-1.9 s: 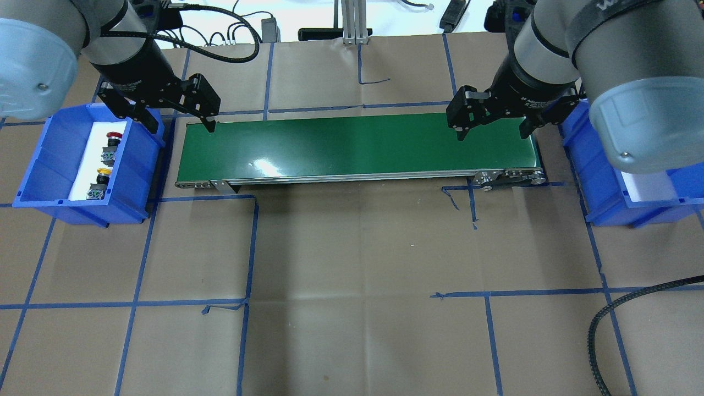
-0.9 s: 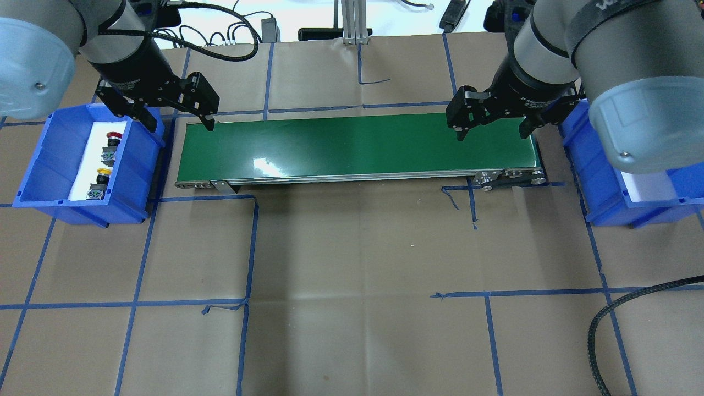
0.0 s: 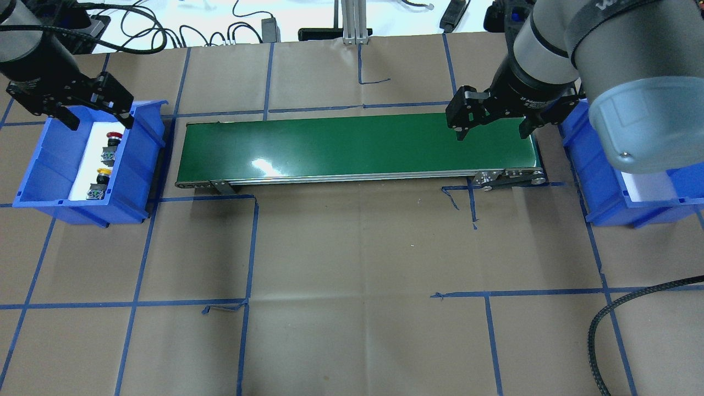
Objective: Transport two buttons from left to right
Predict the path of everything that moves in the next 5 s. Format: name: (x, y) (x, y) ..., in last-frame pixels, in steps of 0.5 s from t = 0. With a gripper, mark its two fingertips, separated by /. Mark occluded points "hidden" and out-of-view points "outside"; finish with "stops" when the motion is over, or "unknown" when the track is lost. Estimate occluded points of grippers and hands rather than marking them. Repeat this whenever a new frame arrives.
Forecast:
yellow-capped push button: (99, 183) (99, 183) (99, 183) (99, 183) (99, 183) (99, 183) (99, 183) (83, 176) (49, 158) (54, 146) (105, 143)
robot's left gripper: (81, 126)/(131, 124) (28, 137)/(73, 135) (45, 143)/(85, 142) (68, 159)/(105, 158) (79, 174)/(116, 173) (85, 182)/(120, 181) (94, 184)/(118, 183) (85, 174)/(99, 174) (45, 151)/(60, 149) (68, 136)/(83, 134) (147, 122)/(162, 121)

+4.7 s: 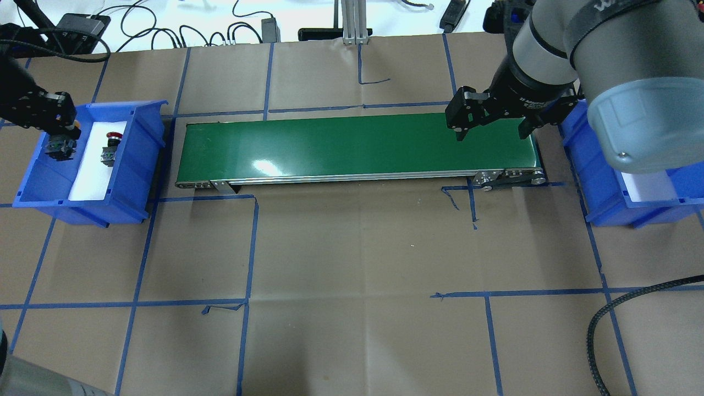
yellow-capped push button: (63, 142) (136, 144) (210, 146) (217, 152) (232, 150) (241, 150) (250, 150) (260, 149) (269, 148) (281, 148) (292, 148)
robot's left gripper: (102, 128)/(117, 126) (174, 123)/(189, 122) (205, 140)/(219, 139) (206, 145)/(227, 144) (189, 131)/(229, 129) (161, 98)/(205, 95) (129, 78)/(175, 73) (80, 87)/(122, 83) (51, 100)/(90, 98) (57, 108)/(95, 107) (77, 128)/(113, 127)

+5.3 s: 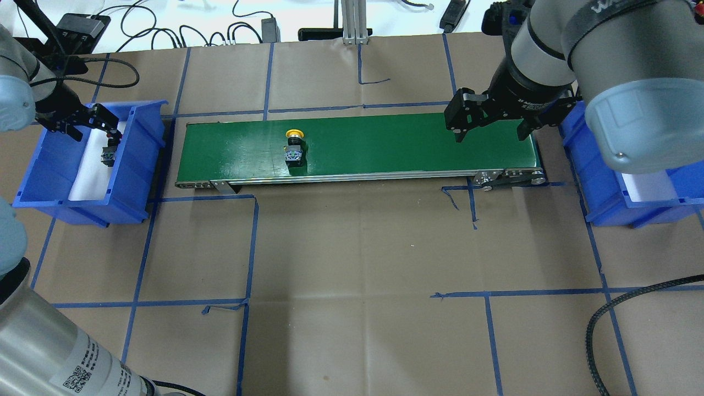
yellow-capped push button: (295, 148) (307, 147) (316, 147) (326, 147) (335, 146) (343, 146) (353, 145) (363, 145) (374, 144) (385, 144) (397, 144)
red-capped push button: (111, 148) (111, 148) (111, 148) (99, 138) (83, 127) (78, 115) (100, 110) (141, 122) (183, 134) (213, 142) (226, 143)
robot's left gripper: (86, 143)/(121, 142) (96, 155)/(129, 153) (106, 155)/(125, 154) (98, 145)/(113, 145) (71, 130)/(88, 130) (66, 117)/(83, 117) (124, 110)/(142, 109) (179, 128)/(197, 127) (200, 143)/(216, 142) (200, 145)/(221, 143) (176, 129)/(217, 127)

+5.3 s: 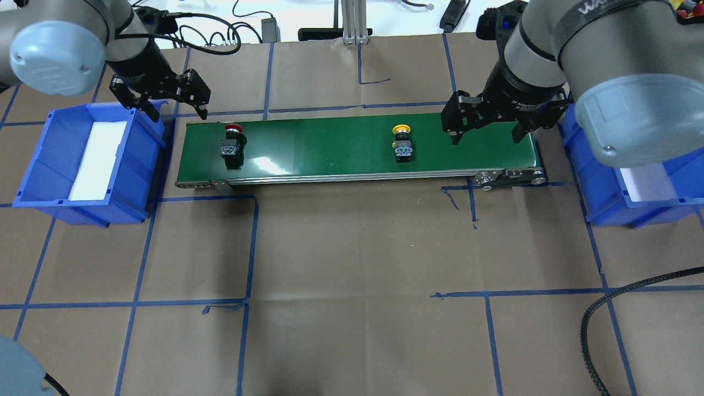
yellow-capped push button: (403, 143) (412, 143) (421, 143) (428, 142) (438, 142) (460, 134) (486, 122) (532, 118) (606, 123) (667, 130) (656, 148)
red-capped push button: (232, 143) (241, 142) (250, 142) (256, 142) (266, 141) (277, 140) (289, 140) (300, 140) (310, 139) (320, 139) (331, 138)
robot's left gripper: (160, 119)/(204, 116) (149, 114)/(199, 110) (153, 129)/(205, 121) (155, 134)/(207, 127) (159, 134)/(210, 127) (166, 132)/(217, 126) stops
robot's right gripper: (456, 138)/(511, 138) (447, 133)/(499, 133) (436, 119)/(482, 119) (439, 120)/(481, 121) (431, 127)/(471, 129) (432, 138)/(468, 140) (457, 131)/(475, 132) (531, 96)/(551, 94) (632, 92)/(651, 87) (652, 132)/(670, 128) (636, 163)/(653, 159)

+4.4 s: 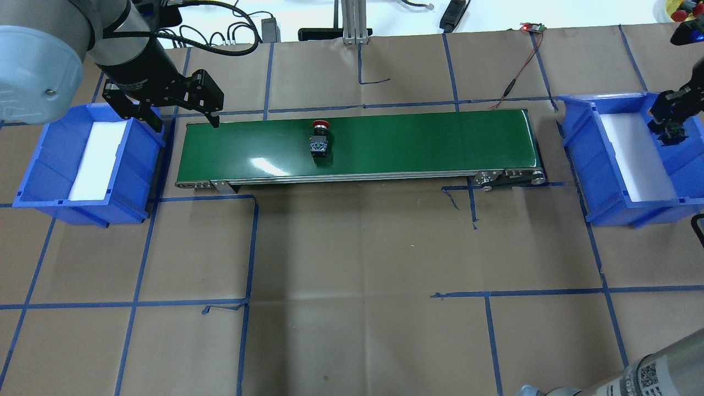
yellow-capped push button: (669, 128) (657, 146) (646, 164) (636, 179) stops
red-capped push button: (319, 139) (329, 138) (340, 138) (350, 137) (360, 136) (371, 136) (381, 135) (392, 135) (402, 134) (412, 134) (420, 134)
robot's right gripper: (653, 127)/(671, 123) (639, 159)/(655, 155) (629, 177)/(645, 173) (620, 180)/(642, 175) (623, 169)/(661, 162) (642, 140)/(687, 137) (608, 101)/(660, 102) (520, 88)/(573, 93) (495, 92)/(547, 98) (491, 99)/(542, 104) (483, 97)/(532, 102)

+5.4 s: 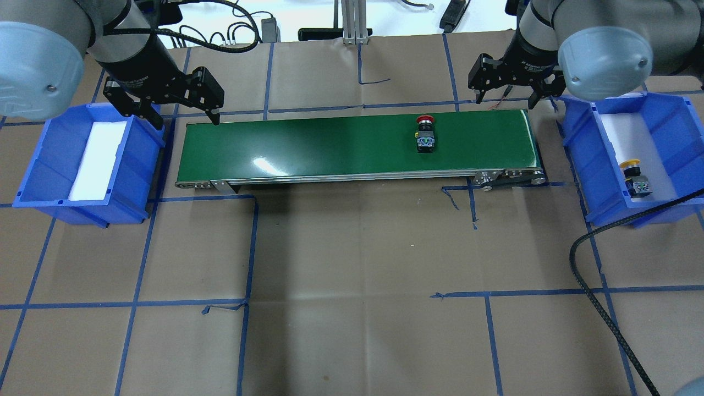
red-capped push button: (426, 133) (441, 133) (451, 132) (461, 132) (471, 131) (486, 127) (561, 104) (644, 88) (648, 109) (632, 125) (623, 135)
robot's right gripper: (478, 103)/(525, 109) (470, 113)/(515, 119) (460, 121)/(502, 127) (455, 126)/(495, 130) (455, 133)/(490, 138) (472, 134)/(490, 135) (551, 106)/(571, 107) (638, 99)/(658, 96) (634, 116)/(653, 113) (619, 131)/(637, 130) (611, 143)/(628, 141)

